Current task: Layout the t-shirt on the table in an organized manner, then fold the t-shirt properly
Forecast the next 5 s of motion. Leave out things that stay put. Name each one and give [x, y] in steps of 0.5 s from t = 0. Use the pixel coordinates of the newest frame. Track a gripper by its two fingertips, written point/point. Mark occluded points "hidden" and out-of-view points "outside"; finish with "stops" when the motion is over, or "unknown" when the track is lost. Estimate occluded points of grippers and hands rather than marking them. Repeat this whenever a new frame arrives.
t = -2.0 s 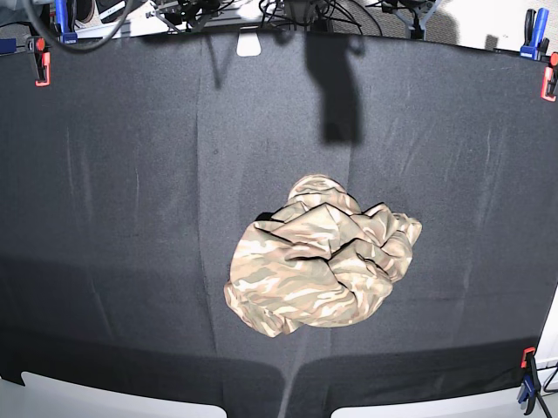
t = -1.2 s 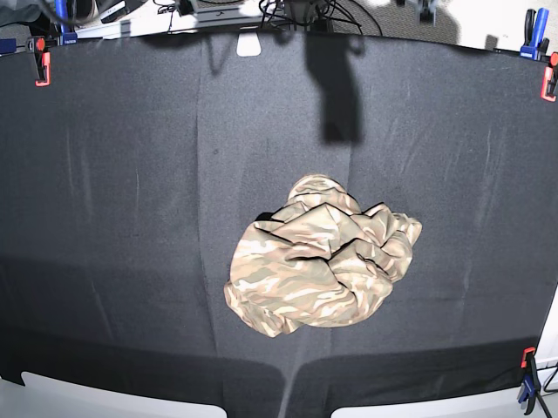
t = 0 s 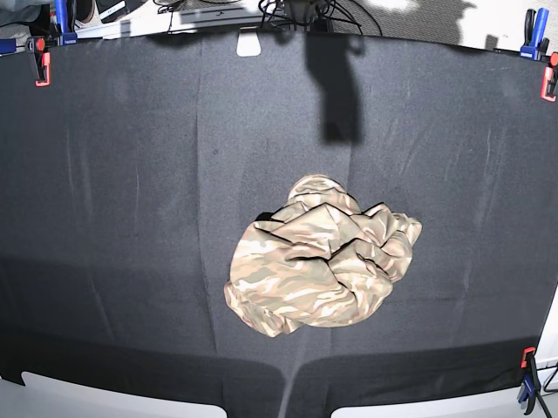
camouflage t-shirt: [317, 260] [317, 260] [317, 260] [317, 260] [317, 260] [317, 260] [317, 260] [317, 261] [317, 262] [198, 253] [121, 246]
robot's left gripper: outside [479, 22]/[458, 18] [477, 57]/[454, 52] [477, 91]/[453, 86] [486, 196]/[461, 193] [483, 215]/[459, 213] [483, 235]/[459, 233] stops
robot's right gripper: outside outside outside/[167, 2] [193, 31]/[173, 44] [197, 159]/[174, 169] [199, 218]/[176, 228] [250, 231]/[231, 249] [260, 232]/[244, 250] [252, 266]/[252, 267] [82, 320]/[81, 320] [66, 319]/[65, 319]

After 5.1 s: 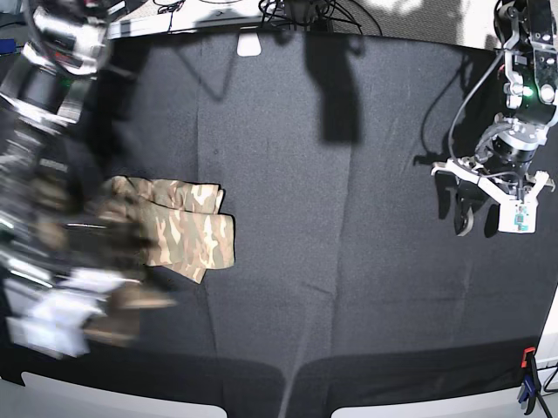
camouflage t-shirt: [122, 246] [248, 287] [317, 307] [243, 295] [219, 277] [214, 269] stops
robot's left gripper: [483, 235]/[459, 232] [483, 233]/[459, 231] [481, 222]/[457, 219] [481, 222]/[457, 219] [481, 222]/[457, 219] [481, 222]/[457, 219] [481, 222]/[457, 219] [481, 223]/[457, 220] [413, 235]/[391, 227] [326, 246]/[307, 240] [323, 252]/[306, 249]
robot's right gripper: [110, 325]/[109, 325] outside [205, 397]/[204, 397] [117, 355]/[105, 354] [92, 372]/[77, 372] [213, 285]/[200, 296] [213, 276]/[198, 285] [203, 266]/[187, 274] [166, 263]/[161, 265] [137, 273]/[128, 274] [93, 271]/[86, 270]

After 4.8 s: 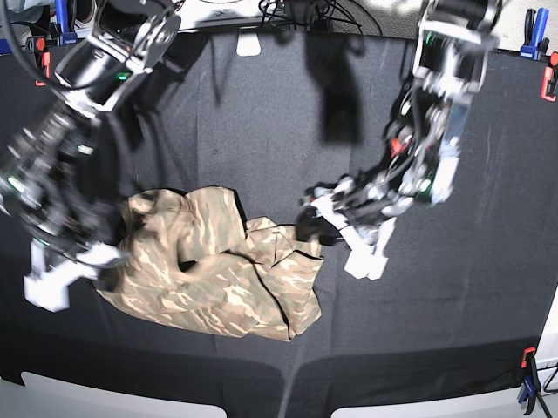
camouflage t-shirt: [212, 267] [212, 267] [212, 267] [212, 267] [212, 267] [239, 262] [283, 253] [336, 250] [346, 249] stops
robot's left gripper: [319, 242]/[301, 239] [316, 240]/[312, 240] [318, 250]/[302, 248] [323, 254]/[307, 251] [308, 244]/[294, 242] [315, 244]/[314, 244] [434, 265]/[433, 265] [460, 264]/[459, 264] stops
robot's right gripper: [108, 282]/[102, 281] [90, 268]/[83, 267] [90, 268]/[83, 267] [93, 270]/[86, 270] [93, 270]/[86, 269] [95, 273]/[89, 272] [182, 274]/[175, 276] [337, 232]/[316, 253] [355, 195]/[336, 219] [320, 175]/[307, 195] [313, 185]/[312, 185]

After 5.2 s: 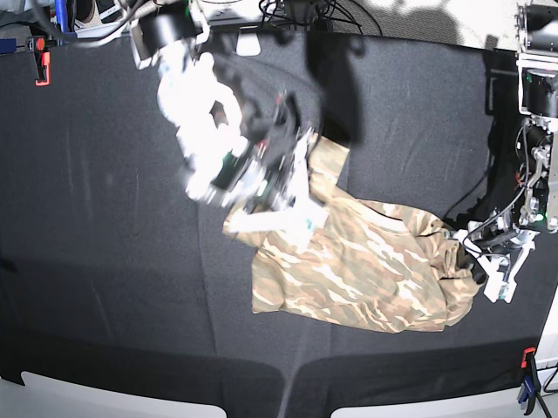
camouflage t-shirt: [346, 249] [346, 249] [346, 249] [346, 249] [346, 249] [336, 254] [308, 258] [282, 257] [280, 255] stops
robot's right gripper: [306, 203]/[305, 203] [291, 235]/[291, 236] [328, 162]/[324, 178] [324, 175]/[320, 191] [316, 175]/[316, 178] [232, 238]/[231, 240] [118, 295]/[116, 296] [220, 299]/[197, 309] [352, 240]/[337, 260] [352, 259]/[337, 276] [347, 255]/[337, 267]

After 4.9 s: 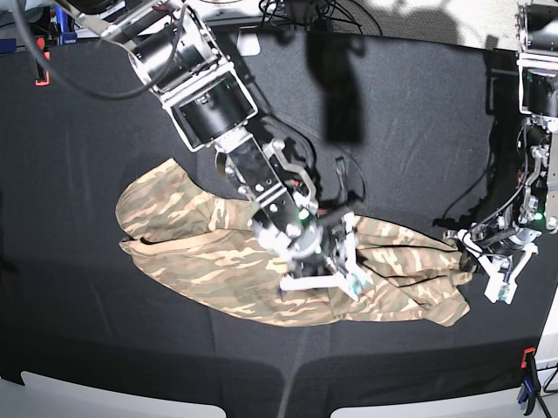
camouflage t-shirt: [278, 254] [278, 254] [284, 251] [289, 249] [289, 249] [289, 249] [289, 249] [289, 249] [289, 249] [288, 248] [275, 243]
robot's left gripper: [464, 268]/[463, 268] [464, 268]/[463, 267] [472, 259]/[471, 259] [472, 259]/[471, 258] [504, 260]/[487, 251] [501, 257]/[484, 249] [500, 257]/[483, 249] [499, 257]/[481, 249] [499, 256]/[481, 249] [499, 256]/[481, 249] [505, 258]/[487, 252]
robot's right gripper: [348, 258]/[338, 269] [334, 263]/[334, 264] [287, 256]/[287, 257] [177, 250]/[176, 250] [280, 222]/[280, 222] [337, 250]/[329, 268] [300, 231]/[297, 249] [304, 226]/[302, 244] [273, 244]/[273, 245] [279, 290]/[278, 291] [139, 258]/[138, 259]

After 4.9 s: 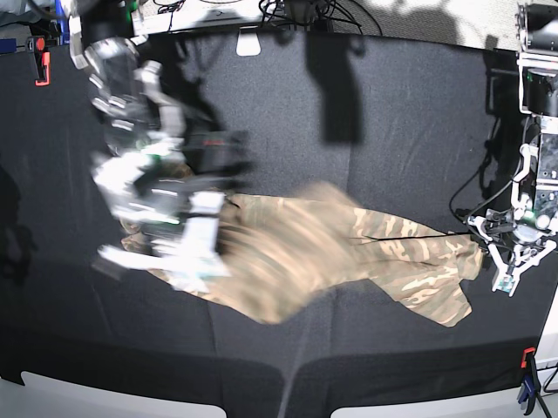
camouflage t-shirt: [281, 244] [255, 239] [249, 237] [249, 237] [249, 237] [249, 237] [249, 237] [249, 237] [254, 237] [266, 243] [291, 269]
robot's left gripper: [505, 258]/[487, 252] [495, 268]/[477, 263] [461, 290]/[445, 276] [453, 273]/[441, 257] [452, 264]/[440, 248] [439, 257]/[427, 242] [416, 260]/[403, 243] [438, 291]/[423, 276] [431, 266]/[417, 252] [424, 312]/[424, 311] outside
robot's right gripper: [171, 265]/[170, 265] [64, 253]/[63, 253] [74, 254]/[72, 254] [75, 253]/[73, 254] [79, 254]/[78, 254] [79, 255]/[78, 255] [79, 255]/[78, 255] [82, 254]/[81, 254] [102, 256]/[101, 256] [157, 244]/[156, 244] [140, 331]/[139, 331]

